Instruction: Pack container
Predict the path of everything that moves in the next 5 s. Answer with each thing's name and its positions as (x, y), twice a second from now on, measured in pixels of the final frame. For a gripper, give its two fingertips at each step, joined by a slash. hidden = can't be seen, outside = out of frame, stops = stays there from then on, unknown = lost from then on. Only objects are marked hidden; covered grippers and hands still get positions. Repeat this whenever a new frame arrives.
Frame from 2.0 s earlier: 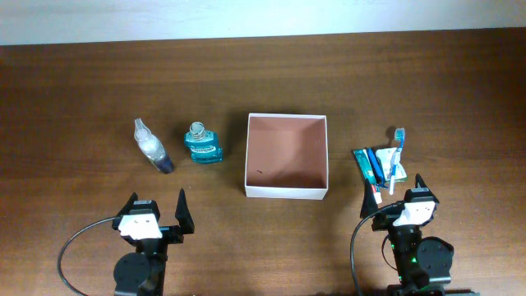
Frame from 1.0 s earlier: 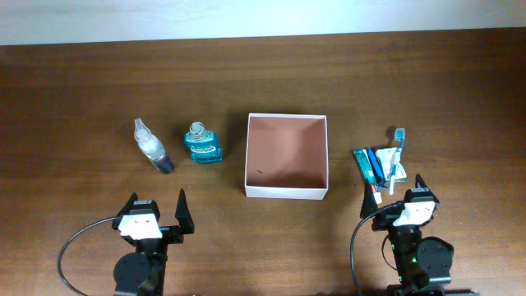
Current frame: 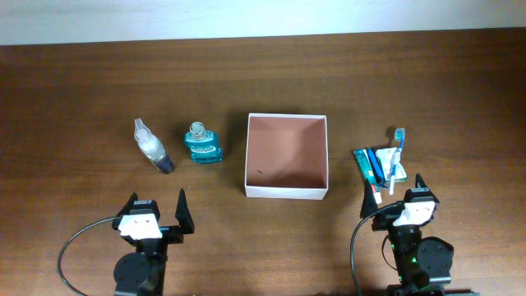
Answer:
robot's left gripper: (137, 194)/(181, 191) (137, 194)/(181, 191) (132, 192)/(180, 192) (118, 161)/(172, 163) (124, 158)/(173, 151) (114, 154)/(157, 138) (118, 145)/(159, 129) (123, 143)/(159, 129) (129, 136)/(153, 126) (132, 137)/(156, 128) (137, 135)/(151, 130)

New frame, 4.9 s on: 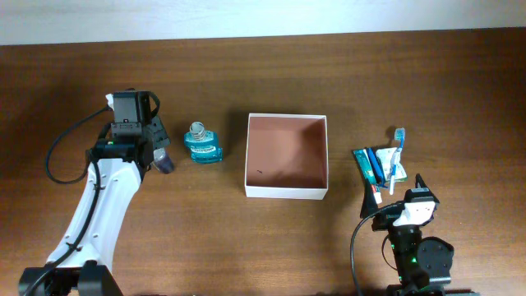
clear pump bottle with purple liquid: (154, 149) (154, 153) (177, 149) (201, 145) (233, 140) (260, 127) (261, 129) (261, 132) (259, 132) stops
robot's left gripper: (137, 135)/(151, 130) (136, 133)/(147, 129) (119, 122)/(133, 118) (158, 104)/(172, 105) (227, 101)/(241, 107) (264, 87)/(278, 92) (268, 89)/(280, 93) (265, 93)/(277, 96) (263, 97)/(275, 100) (251, 92)/(277, 99) (241, 90)/(269, 96)

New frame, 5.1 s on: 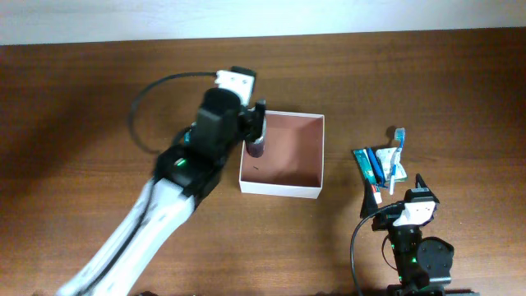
robot's left gripper: (228, 94)/(260, 101) (181, 132)/(213, 136) (192, 136)/(210, 138) (192, 129)/(213, 131) (190, 126)/(213, 127) (192, 125)/(209, 126) (193, 123)/(208, 124) (193, 123)/(208, 124) stops

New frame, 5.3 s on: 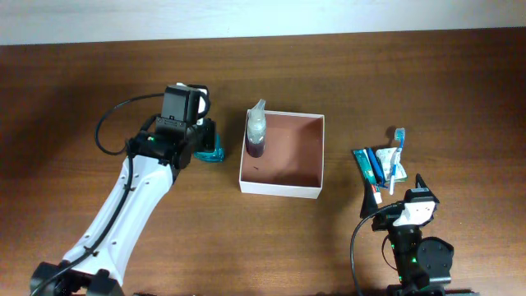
teal mouthwash bottle: (205, 144) (208, 139) (218, 136) (236, 149) (249, 160) (253, 164) stops
robot's left gripper: (194, 128)/(207, 129) (187, 124)/(200, 125) (201, 122)/(215, 126) (222, 130)/(234, 138) (246, 141)/(254, 153) (252, 145)/(258, 157) (255, 148)/(259, 160) (255, 146)/(261, 163) (254, 135)/(265, 166) (254, 120)/(270, 149) (189, 123)/(201, 126)

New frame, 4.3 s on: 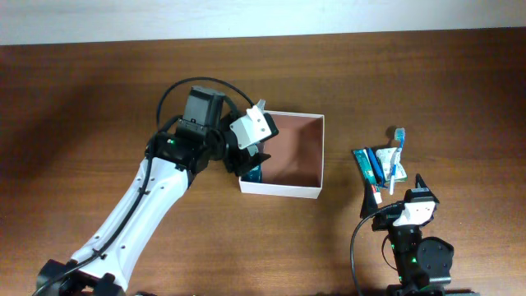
robot's left gripper: (255, 127)/(269, 157) (215, 110)/(236, 123) (194, 147)/(194, 147) (217, 169)/(217, 169) (237, 175)/(237, 175) (244, 177)/(244, 177) (216, 168)/(219, 167) (173, 171)/(207, 155) stops
robot's right gripper: (368, 180)/(411, 176) (368, 180)/(411, 176) (368, 180)/(411, 176) (368, 180)/(411, 176) (368, 180)/(411, 176) (368, 180)/(411, 176) (368, 180)/(411, 176) (368, 180)/(411, 176) (367, 180)/(410, 176) (379, 180)/(426, 176) (367, 170)/(410, 167)

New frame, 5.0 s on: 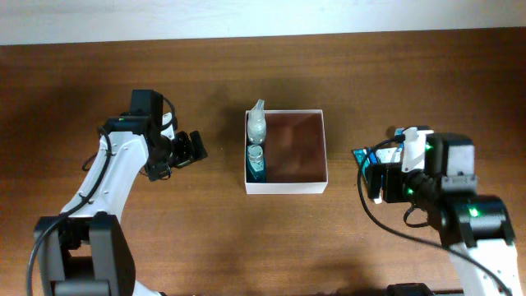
blue and white toothbrush: (396, 160) (396, 160) (396, 160) (396, 160) (396, 160) (396, 160) (397, 161) (398, 150) (373, 136) (323, 142) (300, 146)
robot's right gripper: (367, 170)/(410, 167) (365, 180)/(405, 176) (389, 161)/(425, 167) (396, 159)/(416, 164) (391, 153)/(406, 156) (389, 155)/(403, 158) (392, 159)/(396, 160) (395, 158)/(396, 158) (368, 124)/(368, 124) (311, 142)/(311, 142) (296, 145)/(296, 145)

